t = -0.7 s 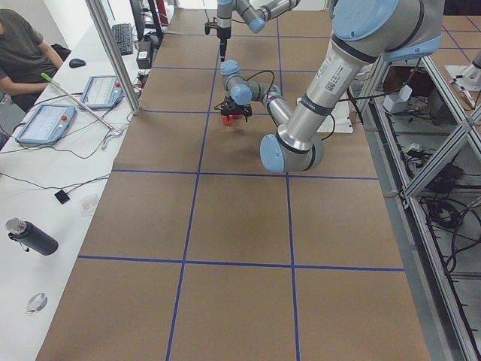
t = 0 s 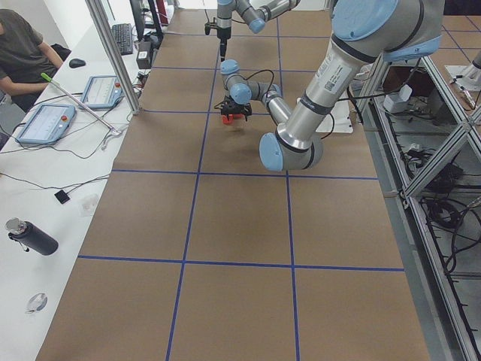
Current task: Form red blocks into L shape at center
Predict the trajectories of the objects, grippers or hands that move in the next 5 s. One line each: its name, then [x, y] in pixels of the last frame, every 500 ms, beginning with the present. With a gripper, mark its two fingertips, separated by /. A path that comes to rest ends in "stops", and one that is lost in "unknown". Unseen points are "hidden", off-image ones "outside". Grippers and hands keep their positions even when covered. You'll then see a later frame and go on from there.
robot's left gripper: [246, 121]/[230, 120] [245, 121]/[229, 120] [242, 120]/[226, 119] [244, 121]/[228, 115] [242, 143]/[230, 130] [221, 178]/[217, 158] [202, 213]/[206, 189] [202, 215]/[207, 191] [206, 209]/[212, 185] [207, 201]/[213, 178] [205, 191]/[213, 168]
robot's right gripper: [223, 63]/[224, 55] [223, 63]/[224, 56] [223, 63]/[224, 56] [220, 58]/[222, 51] [217, 39]/[218, 33] [220, 17]/[220, 10] [223, 13]/[222, 6] [225, 13]/[224, 7] stops

